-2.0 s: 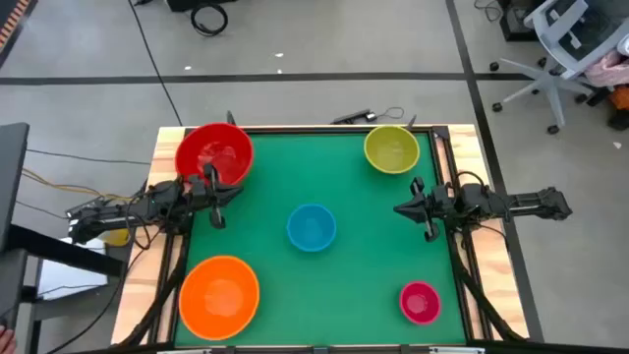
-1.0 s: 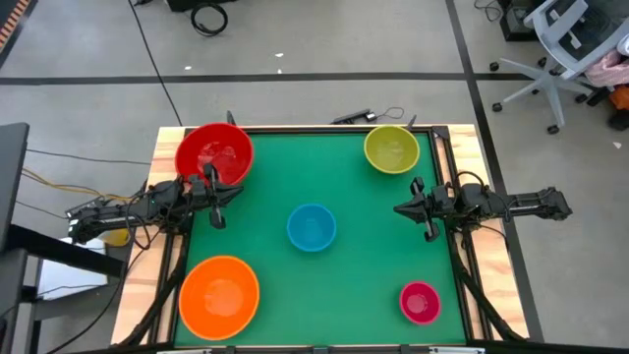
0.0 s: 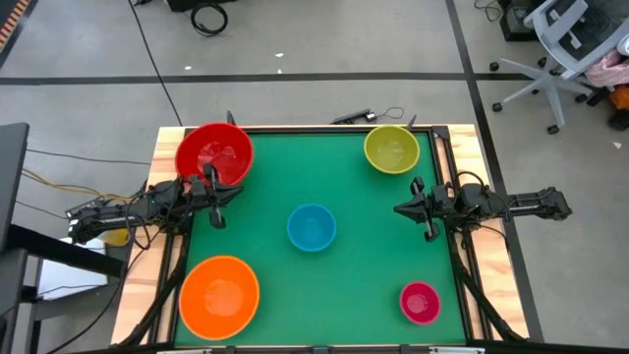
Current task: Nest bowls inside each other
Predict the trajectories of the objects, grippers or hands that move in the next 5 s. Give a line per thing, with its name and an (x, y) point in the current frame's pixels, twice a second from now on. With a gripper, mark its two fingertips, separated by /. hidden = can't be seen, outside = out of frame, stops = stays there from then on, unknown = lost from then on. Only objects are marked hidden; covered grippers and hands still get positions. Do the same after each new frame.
orange bowl: (219, 298) (219, 298) (219, 298) (219, 298) (219, 298) (219, 298) (219, 298) (220, 299) (235, 296) (256, 293) (252, 288)
robot's left gripper: (243, 188)/(244, 189) (243, 187)/(243, 188) (244, 184)/(244, 185) (257, 184)/(259, 194) (271, 206)/(270, 218) (260, 227)/(260, 238) (245, 252)/(244, 262) (243, 247)/(243, 257) (247, 233)/(249, 243) (251, 218)/(252, 229) (245, 220)/(246, 231)
robot's right gripper: (395, 210)/(395, 209) (398, 199)/(398, 198) (409, 158)/(409, 158) (390, 162)/(391, 162) (346, 174)/(353, 167) (298, 210)/(305, 198) (256, 252)/(260, 238) (244, 272)/(250, 257) (248, 273)/(250, 263) (248, 263)/(248, 262) (242, 233)/(242, 233)

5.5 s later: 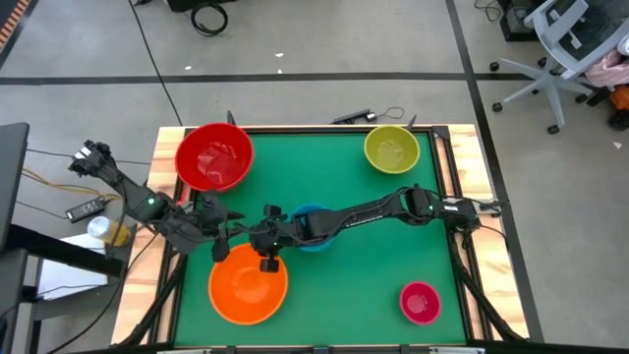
orange bowl: (248, 283) (252, 281) (242, 232) (234, 197) (226, 162) stops
yellow-green bowl: (391, 149) (391, 149) (391, 149) (391, 149) (391, 149) (391, 149) (391, 149) (391, 149) (383, 144) (337, 176) (318, 187)
robot's left gripper: (245, 217)/(248, 228) (249, 215)/(252, 227) (246, 211)/(248, 220) (240, 207)/(241, 216) (242, 205)/(245, 214) (240, 199)/(243, 206) (238, 197)/(242, 203) (243, 192)/(248, 198) (259, 192)/(264, 198) (284, 187)/(287, 199) (299, 198)/(297, 209)
robot's right gripper: (251, 247)/(252, 237) (258, 253)/(259, 245) (249, 198)/(250, 196) (248, 129)/(250, 128) (250, 133)/(253, 131) (254, 133)/(267, 124) (328, 155)/(336, 145) (365, 163)/(375, 155) (364, 165)/(365, 164) (340, 203)/(340, 202) (333, 219)/(333, 218)

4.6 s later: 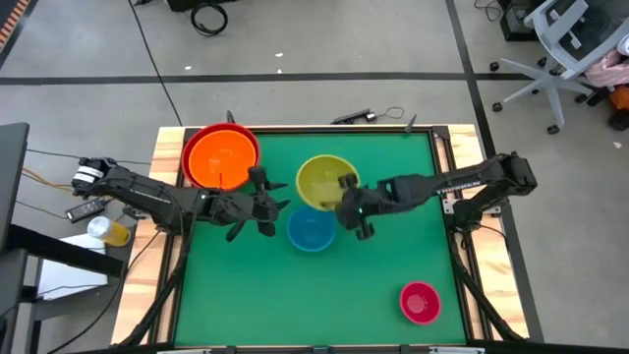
yellow-green bowl: (327, 183) (318, 185) (312, 175) (301, 171) (294, 168) (270, 152) (234, 161) (225, 161) stops
blue bowl: (312, 227) (312, 227) (312, 227) (312, 227) (312, 227) (312, 227) (312, 227) (312, 227) (312, 227) (303, 220) (261, 201)
robot's left gripper: (288, 185)/(290, 201) (299, 197)/(298, 206) (294, 187)/(294, 188) (282, 175)/(282, 176) (282, 178)/(282, 178) (250, 162)/(250, 162) (223, 169)/(224, 170) (222, 175)/(233, 190) (265, 189)/(274, 207) (267, 190)/(276, 207) (242, 176)/(253, 192)
robot's right gripper: (337, 211)/(337, 209) (333, 220)/(332, 218) (331, 230)/(328, 216) (340, 202)/(343, 182) (332, 203)/(334, 185) (326, 199)/(331, 181) (326, 199)/(331, 182) (322, 216)/(326, 201) (317, 212)/(323, 200) (314, 214)/(314, 212) (270, 186)/(270, 185)

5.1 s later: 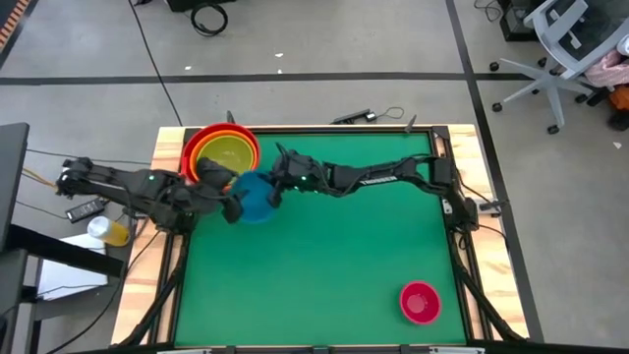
blue bowl: (253, 197) (232, 171) (228, 165) stops
small pink bowl: (420, 303) (420, 303) (420, 303) (420, 303) (420, 303) (420, 303) (420, 303) (420, 303) (419, 302) (405, 290) (335, 243)
robot's left gripper: (239, 174)/(250, 190) (232, 167)/(244, 183) (234, 169)/(245, 184) (232, 173)/(245, 188) (242, 191)/(253, 205) (266, 202)/(272, 219) (293, 202)/(296, 221) (302, 203)/(305, 223) (302, 203)/(304, 224) (302, 204)/(304, 224) (298, 211)/(302, 230)
robot's right gripper: (260, 177)/(261, 176) (241, 154)/(243, 153) (241, 148)/(248, 143) (242, 161)/(249, 152) (269, 183)/(273, 170) (349, 221)/(351, 208) (403, 259)/(409, 246) (426, 291)/(433, 278) (426, 294)/(431, 280) (421, 287)/(421, 286) (346, 234)/(347, 232)

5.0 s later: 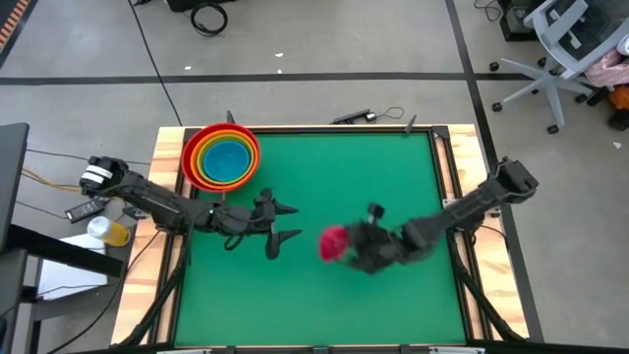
small pink bowl: (335, 243) (302, 193) (295, 194) (285, 198) (271, 189) (248, 174) (226, 164) stops
robot's left gripper: (298, 211)/(302, 230) (287, 199)/(296, 217) (275, 187)/(286, 201) (276, 188)/(276, 189) (267, 177)/(268, 178) (234, 164)/(234, 165) (212, 157)/(212, 157) (207, 154)/(217, 160) (211, 148)/(221, 156) (254, 202)/(255, 211) (256, 210)/(256, 210)
robot's right gripper: (346, 234)/(347, 232) (314, 184)/(316, 183) (307, 190)/(309, 189) (297, 209)/(300, 204) (319, 181)/(331, 171) (323, 183)/(336, 173) (318, 188)/(330, 178) (316, 208)/(325, 197) (320, 231)/(326, 219) (347, 241)/(347, 240) (368, 220)/(368, 220)

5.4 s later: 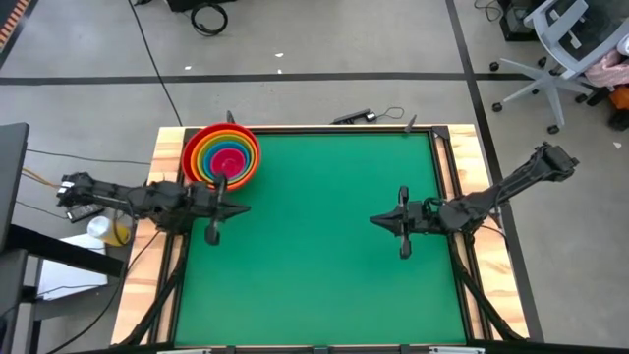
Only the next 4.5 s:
robot's left gripper: (251, 209)/(251, 209) (241, 205)/(241, 205) (234, 203)/(234, 203) (239, 207)/(239, 207) (243, 211)/(243, 211) (241, 204)/(241, 205) (242, 209)/(242, 209) (242, 202)/(242, 202) stops
robot's right gripper: (371, 221)/(371, 221) (373, 204)/(373, 204) (390, 209)/(390, 209) (393, 212)/(393, 212) (392, 210)/(392, 210) (395, 211)/(395, 210) (396, 208)/(396, 207) (400, 206)/(400, 206) (395, 207)/(394, 206) (395, 207)/(395, 205)

